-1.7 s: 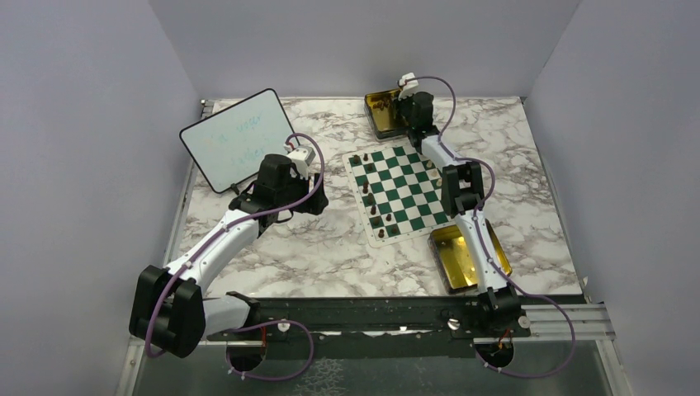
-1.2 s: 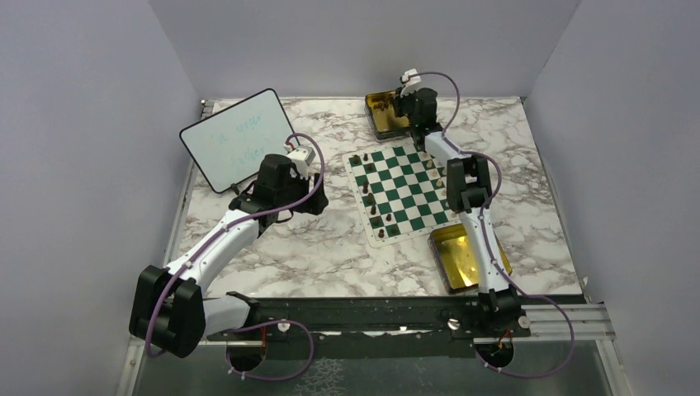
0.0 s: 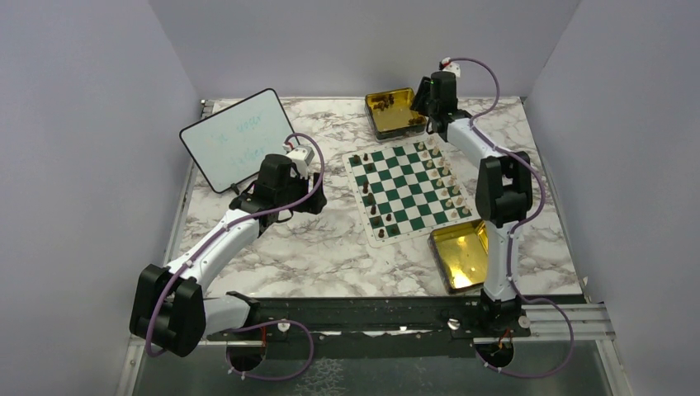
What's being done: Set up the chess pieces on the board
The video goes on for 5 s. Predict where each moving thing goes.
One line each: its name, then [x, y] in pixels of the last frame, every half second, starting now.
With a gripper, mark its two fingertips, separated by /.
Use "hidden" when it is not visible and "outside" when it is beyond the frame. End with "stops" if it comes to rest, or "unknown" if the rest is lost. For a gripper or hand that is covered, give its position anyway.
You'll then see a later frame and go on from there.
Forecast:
gold tin holding dark chess pieces: [394, 114] [394, 114] [394, 114] [392, 114] [389, 114] [387, 114] [384, 114] [378, 114] [375, 115] [372, 115] [367, 117]
robot's left gripper: [305, 195]/[326, 201] [303, 194]/[325, 200] [313, 156]/[335, 159] [328, 128]/[349, 128] [333, 125]/[352, 124] [342, 103]/[359, 102] [347, 107]/[362, 106] [349, 104]/[362, 104] [355, 105]/[367, 105] [354, 106]/[366, 106] [354, 113]/[367, 113]
robot's right gripper: [415, 100]/[427, 104] [414, 109]/[424, 115] [417, 115]/[428, 121] [423, 113]/[434, 115] [414, 117]/[418, 118] [409, 114]/[412, 114] [405, 115]/[407, 115] [397, 117]/[399, 117] [396, 117]/[398, 117] [393, 118]/[395, 118] [390, 118]/[393, 118]

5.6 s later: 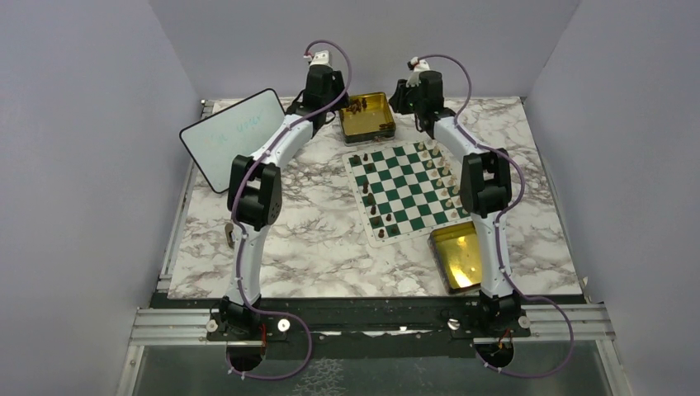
gold tin holding dark chess pieces: [366, 117] [366, 117] [366, 117] [366, 115] [364, 112] [362, 112] [354, 116] [333, 147] [315, 182] [317, 188] [319, 188]
dark chess piece: [362, 105] [362, 105] [362, 105] [362, 103] [361, 100] [358, 100] [351, 102] [326, 133] [307, 168] [309, 174] [310, 174]
dark chess piece: [354, 107] [354, 107] [354, 107] [354, 105] [354, 102] [352, 102] [344, 104] [320, 135] [301, 170] [303, 176] [304, 176]
robot's left gripper: [332, 98]/[345, 96] [336, 121]/[347, 119] [338, 129]/[346, 128] [340, 121]/[342, 121] [339, 118]/[339, 118] [335, 120]/[335, 120] [326, 118]/[326, 118] [303, 148]/[303, 148] [282, 190]/[282, 190] [286, 198]/[287, 197] [288, 199]/[294, 196]
robot's right gripper: [388, 102]/[394, 101] [381, 101]/[387, 101] [380, 110]/[386, 108] [380, 110]/[386, 109] [381, 108]/[387, 107] [385, 104]/[392, 103] [390, 105]/[397, 104] [395, 109]/[402, 109] [395, 119]/[402, 119] [388, 125]/[395, 125] [357, 137]/[364, 137]

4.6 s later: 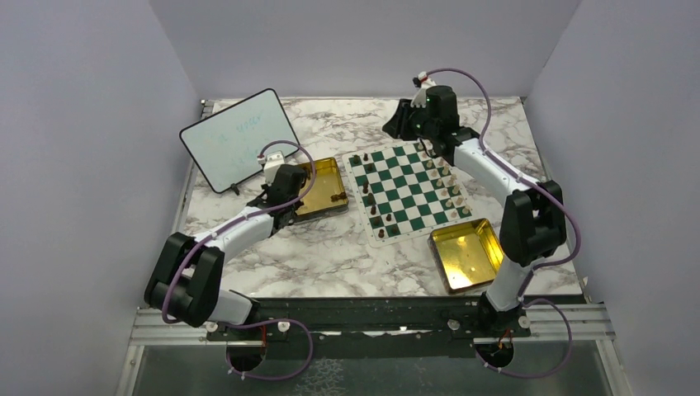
robot's left gripper: [286, 198]/[289, 197] [291, 199]/[297, 196] [284, 188]/[301, 182] [263, 181]/[297, 181] [254, 180]/[290, 182] [253, 180]/[288, 182] [252, 180]/[288, 182] [253, 180]/[288, 182] [258, 183]/[293, 185] [270, 194]/[303, 198] [270, 195]/[303, 199]
robot's right gripper: [383, 128]/[390, 128] [347, 144]/[354, 142] [329, 165]/[335, 163] [319, 169]/[325, 166] [314, 165]/[320, 162] [312, 166]/[318, 163] [311, 167]/[316, 165] [313, 167]/[316, 166] [320, 151]/[322, 150] [366, 161]/[368, 160] [380, 162]/[383, 162]

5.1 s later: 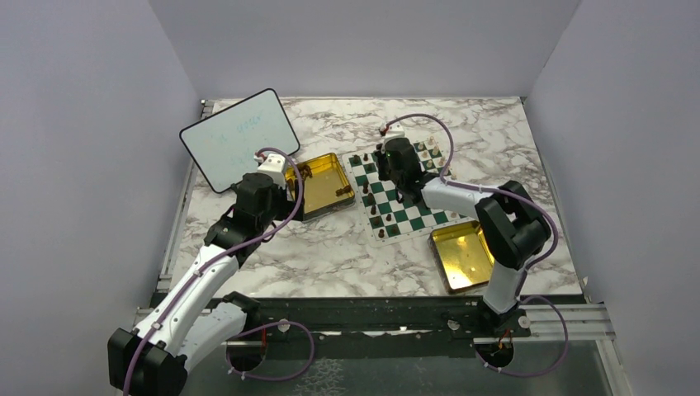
robot's left gripper: [270, 195]/[303, 200] [271, 194]/[303, 199] [271, 194]/[303, 199] [271, 194]/[303, 199] [271, 194]/[303, 199] [271, 194]/[303, 199] [270, 194]/[303, 199] [269, 192]/[302, 197] [257, 189]/[292, 191] [250, 187]/[286, 188] [247, 187]/[283, 187]
robot's right gripper: [378, 162]/[380, 162] [374, 170]/[376, 169] [373, 172]/[375, 172] [374, 174]/[376, 173] [373, 174]/[376, 173] [372, 174]/[374, 173] [369, 173]/[375, 171] [363, 163]/[372, 161] [337, 153]/[345, 151] [319, 179]/[325, 176] [308, 174]/[314, 171]

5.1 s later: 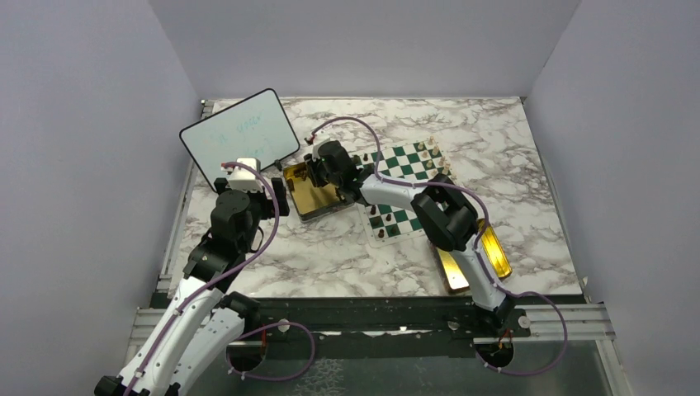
dark chess piece: [303, 174] [303, 174] [303, 174] [303, 174] hidden hidden [340, 221] [339, 224] [337, 227] [337, 225] [339, 212]
robot's left gripper: [247, 187]/[283, 187] [247, 187]/[283, 187] [247, 187]/[282, 187] [247, 187]/[282, 187] [248, 188]/[282, 188] [281, 190]/[308, 201] [321, 202]/[330, 228] [338, 213]/[338, 233] [342, 224]/[341, 240] [343, 222]/[343, 227] [345, 210]/[347, 214]
robot's right gripper: [307, 174]/[313, 170] [307, 177]/[313, 173] [307, 176]/[311, 173] [310, 176]/[312, 175] [312, 165]/[314, 163] [331, 183]/[332, 181] [343, 222]/[344, 220] [346, 231]/[346, 230] [342, 231]/[343, 230] [343, 222]/[344, 221] [344, 205]/[346, 204]

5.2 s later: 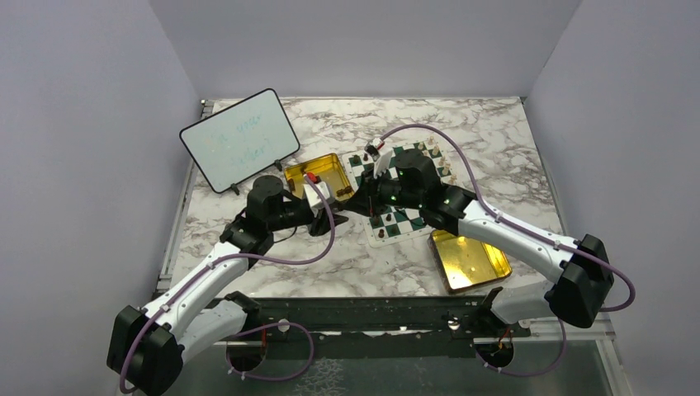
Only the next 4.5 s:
dark chess piece: [340, 206] hidden hidden hidden hidden hidden hidden hidden hidden [370, 167]
robot's left gripper: [345, 206]/[349, 218] [339, 201]/[351, 232] [323, 199]/[343, 224] [303, 190]/[330, 207] [281, 181]/[313, 195] [279, 180]/[311, 194] [278, 180]/[311, 194] [278, 180]/[311, 194] [274, 181]/[307, 192] [288, 179]/[315, 185]
robot's right gripper: [346, 204]/[347, 203] [361, 189]/[362, 188] [379, 179]/[381, 179] [377, 182]/[379, 182] [380, 184]/[382, 183] [377, 181]/[379, 181] [377, 184]/[379, 183] [374, 184]/[378, 183] [373, 183]/[380, 181] [383, 177]/[392, 175]

